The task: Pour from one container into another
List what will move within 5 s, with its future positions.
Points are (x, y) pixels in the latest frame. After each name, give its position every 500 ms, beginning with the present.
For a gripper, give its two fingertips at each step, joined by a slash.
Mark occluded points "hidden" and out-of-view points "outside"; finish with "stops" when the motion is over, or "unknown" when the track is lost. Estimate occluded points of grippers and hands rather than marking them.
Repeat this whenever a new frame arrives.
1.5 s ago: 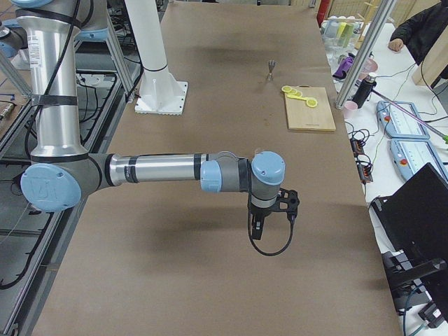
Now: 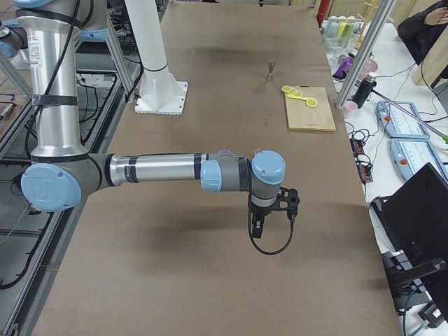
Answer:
robot's left gripper: (261, 2)/(261, 8) (264, 4)/(263, 10) (269, 7)/(267, 13) (270, 9)/(268, 14) (270, 11)/(266, 17) (271, 13)/(265, 19) (273, 10)/(267, 18) (271, 22)/(265, 30) (260, 31)/(255, 40) (255, 31)/(252, 41) (256, 36)/(255, 46)
robot's right gripper: (259, 209)/(256, 233) (260, 208)/(258, 232) (261, 206)/(259, 231) (261, 202)/(260, 226) (261, 199)/(261, 223) (264, 195)/(267, 219) (263, 184)/(271, 206) (254, 174)/(265, 193) (247, 167)/(261, 184) (244, 166)/(260, 180) (243, 165)/(260, 174)

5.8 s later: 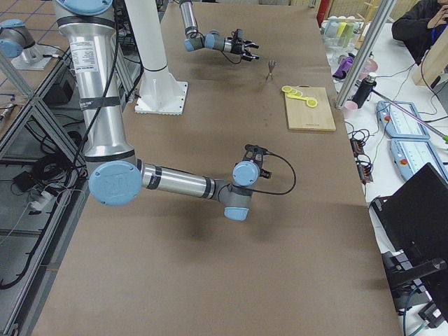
robot's left gripper: (259, 49)/(259, 59) (260, 58)/(261, 68) (261, 64)/(262, 73) (262, 66)/(263, 75) (266, 64)/(268, 73) (268, 66)/(270, 74) (271, 66)/(272, 74) (272, 68)/(274, 75) (273, 70)/(274, 75) (275, 70)/(276, 72) (277, 68)/(277, 70)
robot's right gripper: (247, 166)/(266, 171) (250, 162)/(269, 167) (249, 159)/(268, 163) (253, 157)/(271, 161) (250, 156)/(267, 159) (251, 157)/(266, 160) (253, 155)/(267, 158) (253, 155)/(265, 158) (256, 155)/(266, 157) (263, 154)/(273, 157) (269, 150)/(279, 152)

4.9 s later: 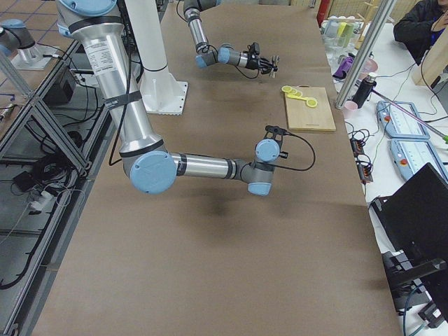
metal jigger: (274, 66) (274, 65) (271, 66) (263, 69) (255, 71) (250, 73) hidden (239, 81) stops
clear glass cup: hidden hidden hidden hidden hidden hidden (274, 78) (268, 74) (258, 70) (251, 69) (249, 70)
robot's left gripper: (277, 68)/(277, 70) (277, 67)/(278, 69) (274, 67)/(274, 69) (266, 68)/(266, 71) (258, 75)/(257, 77) (252, 78)/(251, 80) (247, 81)/(246, 83) stops
robot's right gripper: (268, 151)/(278, 153) (279, 131)/(289, 134) (278, 103)/(288, 105) (273, 88)/(283, 90) (271, 83)/(281, 85) (271, 80)/(281, 81) (269, 80)/(278, 80) (263, 77)/(273, 77) (255, 71)/(264, 70) (243, 73)/(252, 72) (237, 75)/(246, 74)

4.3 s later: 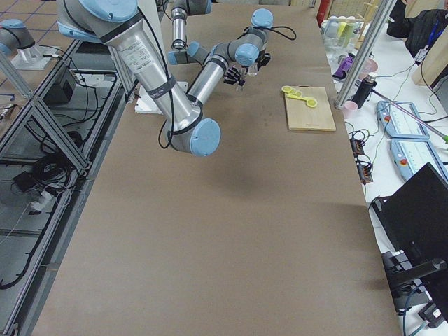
clear glass cup: (253, 69) (250, 70) (247, 71) (244, 72) (247, 73) (250, 73) stops
robot's right gripper: (248, 71)/(257, 70) (240, 74)/(249, 73) (236, 76)/(245, 76) (238, 76)/(247, 76) (247, 78)/(256, 78) (249, 77)/(258, 77) (248, 78)/(257, 78) stops

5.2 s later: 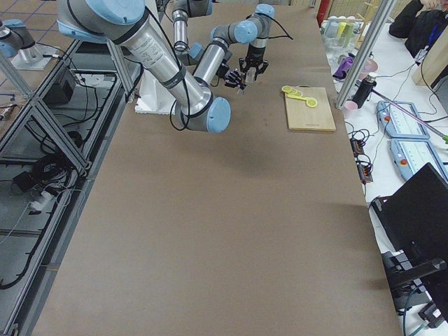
clear glass cup: (251, 76) (250, 76) (249, 76) (248, 76) (246, 76) (246, 75) (246, 74) (246, 73) (249, 74) (253, 79) (257, 86)
robot's right gripper: (245, 80)/(254, 80) (245, 80)/(254, 81) (244, 79)/(253, 81) (243, 79)/(251, 81) (240, 80)/(249, 81) (239, 81)/(248, 82) (239, 81)/(248, 82) (240, 78)/(249, 79) (242, 75)/(251, 76) (247, 81)/(257, 82) (254, 93)/(264, 93)

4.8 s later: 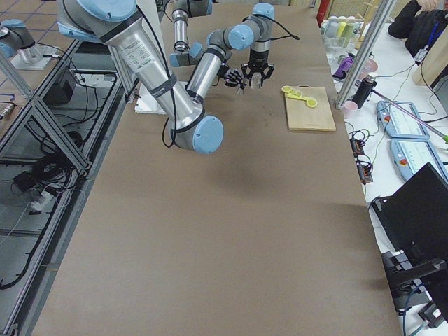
metal jigger: (242, 83) (242, 75) (242, 67) (242, 58) (243, 49) (244, 41) (244, 43) (245, 44) (246, 46) (244, 50) (242, 54)
clear glass cup: (256, 81) (259, 94) (262, 106) hidden hidden hidden hidden hidden hidden hidden hidden
robot's left gripper: (247, 86)/(245, 88) (248, 81)/(247, 83) (246, 71)/(245, 73) (249, 63)/(247, 65) (250, 46)/(249, 49) (247, 44)/(246, 46) (248, 46)/(248, 47) (248, 46)/(248, 48) (248, 49)/(248, 51) (246, 54)/(246, 56) (246, 56)/(246, 58)
robot's right gripper: (252, 88)/(262, 88) (255, 100)/(265, 100) (259, 110)/(269, 111) (258, 118)/(268, 119) (257, 129)/(267, 130) (256, 140)/(266, 141) (256, 149)/(266, 151) (255, 152)/(265, 154) (255, 154)/(265, 156) (257, 153)/(266, 156) (259, 155)/(268, 158)

